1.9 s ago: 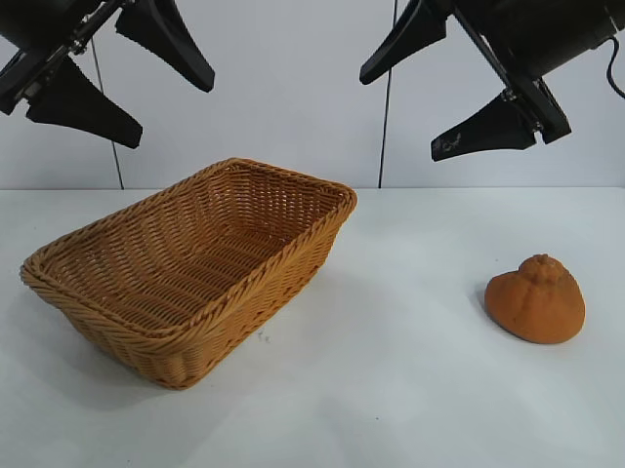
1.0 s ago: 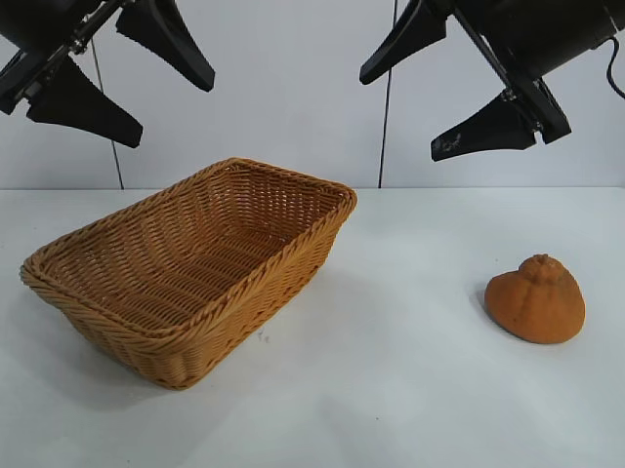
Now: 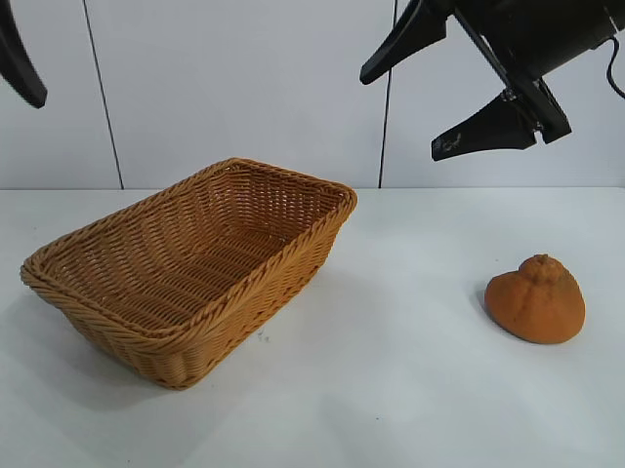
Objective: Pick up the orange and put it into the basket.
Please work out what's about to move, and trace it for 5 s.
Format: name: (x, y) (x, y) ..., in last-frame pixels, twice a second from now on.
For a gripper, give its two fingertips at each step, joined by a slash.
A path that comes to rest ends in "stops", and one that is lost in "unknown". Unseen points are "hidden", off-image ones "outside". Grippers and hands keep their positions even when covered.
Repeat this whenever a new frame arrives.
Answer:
wicker basket: (189, 271) (189, 271) (189, 271) (189, 271) (219, 266) (257, 229) (262, 255) (276, 292) (281, 305) stops
left gripper: (41, 105)/(0, 160) (72, 184)/(1, 241) (110, 255)/(35, 317) (134, 313)/(68, 370) (113, 305)/(91, 330) (132, 253)/(106, 253) (134, 255)/(105, 246) (153, 285)/(121, 275) (127, 250)/(88, 242) (78, 176)/(27, 173) (23, 149)/(0, 148)

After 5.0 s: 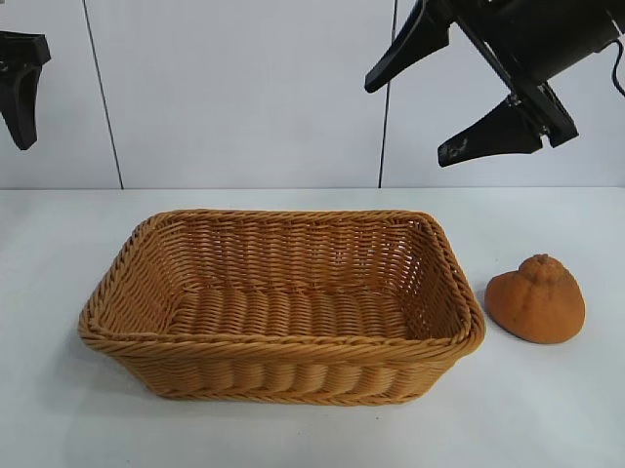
knobbed orange: (535, 300) (535, 300) (535, 300) (535, 300) (535, 300) (535, 300) (535, 300) (533, 302) (539, 294) (498, 245) (434, 179)
right gripper: (367, 89)/(440, 159) (368, 92)/(440, 161) (368, 93)/(440, 162) (368, 93)/(440, 162) (376, 106)/(452, 169) (494, 137)/(596, 156) (525, 191)/(622, 208) (518, 260)/(607, 282) (536, 284)/(586, 285) (503, 237)/(538, 225) (438, 171)/(475, 156)

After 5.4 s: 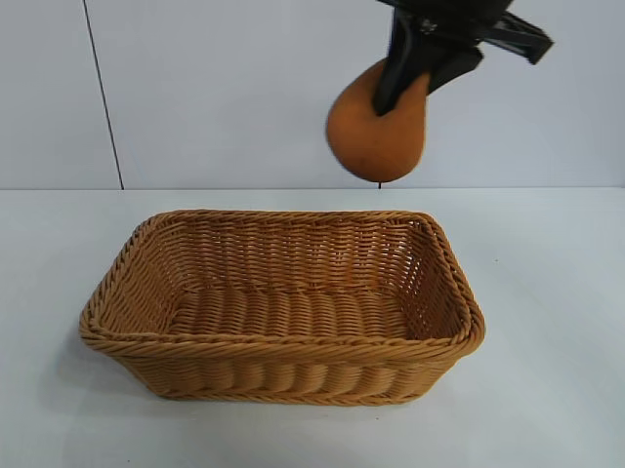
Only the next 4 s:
knobbed orange: (377, 121) (293, 233) (278, 290) (278, 296) stops
right gripper: (380, 113)/(420, 95) (294, 227)/(327, 209) (247, 265)/(317, 263) (263, 176)/(357, 169) (366, 131)/(457, 118) (537, 118)/(606, 115) outside outside outside

